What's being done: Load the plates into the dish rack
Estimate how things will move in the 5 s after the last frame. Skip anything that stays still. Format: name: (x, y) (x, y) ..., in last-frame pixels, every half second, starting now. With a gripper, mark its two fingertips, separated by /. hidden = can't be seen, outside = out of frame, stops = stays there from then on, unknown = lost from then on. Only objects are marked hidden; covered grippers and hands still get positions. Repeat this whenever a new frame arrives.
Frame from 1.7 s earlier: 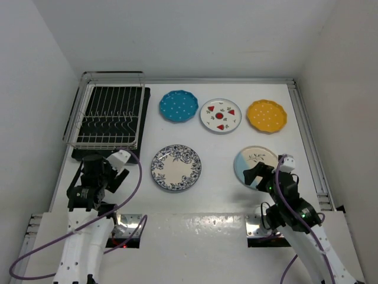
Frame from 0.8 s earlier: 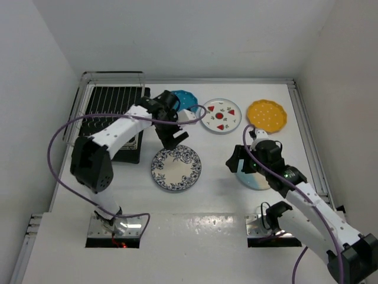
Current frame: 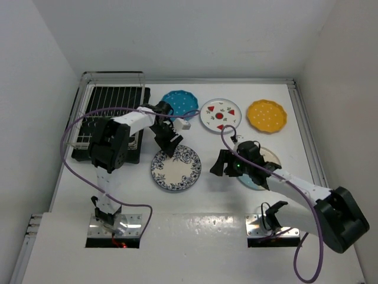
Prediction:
dark floral rimmed plate: (176, 167) (177, 169) (177, 171) (175, 166) (158, 125) (141, 84) (93, 96) (77, 107) (77, 107) (79, 111) (81, 116)
robot's left gripper: (167, 150)/(172, 157) (172, 169)/(172, 169) (174, 152)/(174, 152) (171, 160)/(172, 163) (171, 145)/(172, 147) (137, 76)/(139, 77) (68, 91)/(71, 91) (61, 110)/(64, 111) (61, 105)/(64, 106) (64, 112)/(67, 112) (61, 116)/(75, 118)
robot's right gripper: (211, 170)/(223, 170) (202, 172)/(212, 173) (201, 180)/(201, 180) (198, 172)/(198, 172) (200, 148)/(210, 147) (222, 135)/(236, 135) (225, 142)/(239, 142) (220, 145)/(233, 144) (216, 142)/(230, 140) (219, 144)/(232, 142) (234, 143)/(253, 148)

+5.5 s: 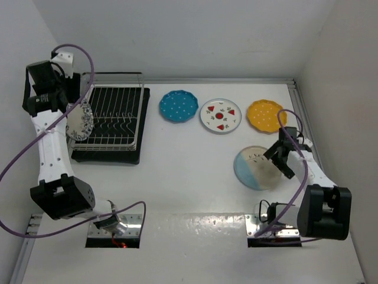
cream and light blue plate: (257, 167) (248, 160) (227, 159) (196, 166) (195, 170) (192, 168) (188, 164) (185, 166) (187, 163) (191, 159) (194, 157)
robot's left gripper: (56, 90)/(75, 93) (111, 87)/(125, 95) (155, 124)/(164, 134) (167, 153)/(175, 162) (174, 161)/(178, 165) (175, 159)/(175, 159) (175, 145)/(175, 145) (172, 148)/(172, 148) (175, 153)/(178, 158) (176, 152)/(178, 155) (177, 158)/(177, 159)
robot's right gripper: (270, 159)/(285, 174) (274, 168)/(279, 173) (248, 162)/(249, 162) (219, 167)/(219, 167) (218, 167)/(218, 167) (213, 168)/(218, 169) (200, 161)/(210, 161) (197, 166)/(198, 166) (201, 157)/(202, 158) (201, 149)/(202, 150) (202, 145)/(202, 145)

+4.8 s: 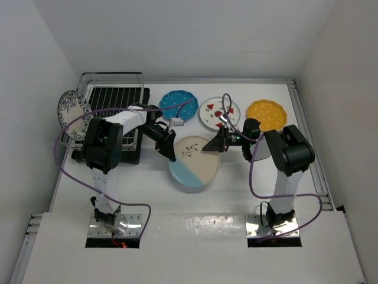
cream and light blue plate: (194, 162) (193, 149) (179, 131) (176, 114) (154, 84) (100, 86) (81, 103) (81, 109) (82, 115) stops
robot's left gripper: (176, 159)/(177, 161) (174, 147)/(175, 148) (162, 133)/(164, 134) (158, 121)/(160, 122) (140, 90)/(142, 91) (79, 86)/(83, 86) (61, 111)/(65, 112) (67, 117)/(70, 117) (71, 129)/(75, 129) (61, 117)/(73, 116) (97, 97)/(108, 99)
robot's right gripper: (202, 148)/(202, 149) (202, 136)/(206, 135) (215, 137)/(229, 139) (228, 131)/(245, 134) (236, 139)/(255, 142) (233, 142)/(252, 144) (225, 141)/(244, 140) (227, 144)/(246, 142) (228, 143)/(247, 141) (227, 144)/(246, 142) (223, 143)/(242, 141)

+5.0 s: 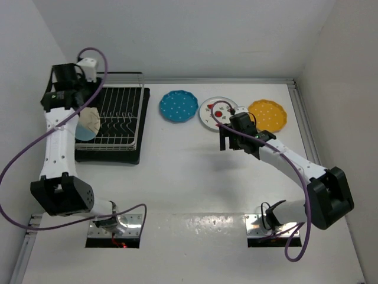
yellow dotted plate: (266, 116) (266, 116) (266, 115) (265, 113) (255, 124) (238, 146) (217, 162) (207, 167) (197, 167) (184, 163) (181, 154)
robot's left gripper: (90, 98)/(102, 100) (159, 105)/(168, 110) (158, 106)/(167, 110) (148, 108)/(157, 111) (148, 108)/(157, 112) (170, 123)/(177, 128) (183, 151)/(190, 158) (191, 156)/(195, 160) (188, 152)/(188, 152) (179, 144)/(179, 144) (175, 139)/(179, 144)
robot's right gripper: (223, 143)/(242, 141) (233, 137)/(248, 140) (265, 126)/(278, 142) (273, 120)/(280, 131) (277, 132)/(277, 133) (252, 160)/(252, 161) (233, 174)/(234, 174) (226, 172)/(227, 172) (213, 169)/(225, 170) (195, 161)/(198, 160) (194, 150)/(195, 150)

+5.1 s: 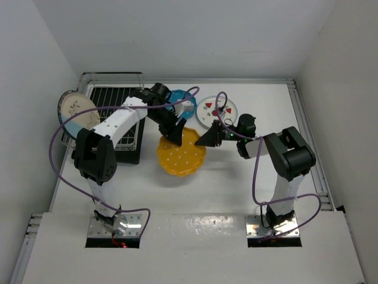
yellow dotted plate: (181, 151) (178, 140) (131, 97) (84, 100) (80, 107) (82, 99) (85, 105) (82, 107) (88, 118) stops
robot's left gripper: (177, 139)/(181, 145) (177, 136)/(179, 138) (121, 86)/(126, 88) (72, 98)/(77, 99) (71, 104)/(77, 104) (75, 94)/(80, 95) (77, 102)/(83, 102) (74, 102)/(79, 102) (81, 116)/(86, 116) (70, 108)/(83, 109) (97, 78)/(110, 82)
robot's right gripper: (196, 142)/(196, 141) (196, 133)/(197, 130) (213, 118)/(228, 115) (207, 139)/(223, 133) (204, 139)/(219, 131) (204, 140)/(219, 133) (204, 140)/(219, 132) (204, 140)/(219, 132) (206, 139)/(221, 130) (208, 141)/(224, 133) (213, 141)/(231, 136)

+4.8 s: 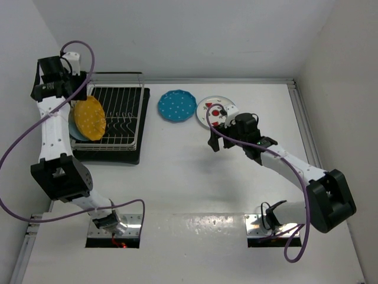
blue dotted plate: (177, 105) (177, 105) (177, 105) (178, 105) (178, 114) (177, 140) (180, 145) (174, 138) (170, 127) (156, 101) (120, 85)
robot's left gripper: (71, 92)/(85, 94) (155, 93)/(165, 99) (161, 95)/(173, 99) (159, 103)/(166, 105) (161, 113)/(161, 113) (159, 137)/(162, 139) (165, 138)/(165, 138) (160, 127)/(160, 127) (156, 116)/(156, 116) (143, 85)/(143, 85) (99, 73)/(99, 73)
robot's right gripper: (209, 141)/(225, 134) (231, 138)/(252, 140) (236, 140)/(257, 143) (234, 140)/(254, 142) (236, 136)/(257, 139) (241, 141)/(261, 143) (244, 139)/(265, 142) (245, 142)/(266, 145) (246, 140)/(267, 143) (248, 139)/(268, 142) (244, 140)/(264, 142)

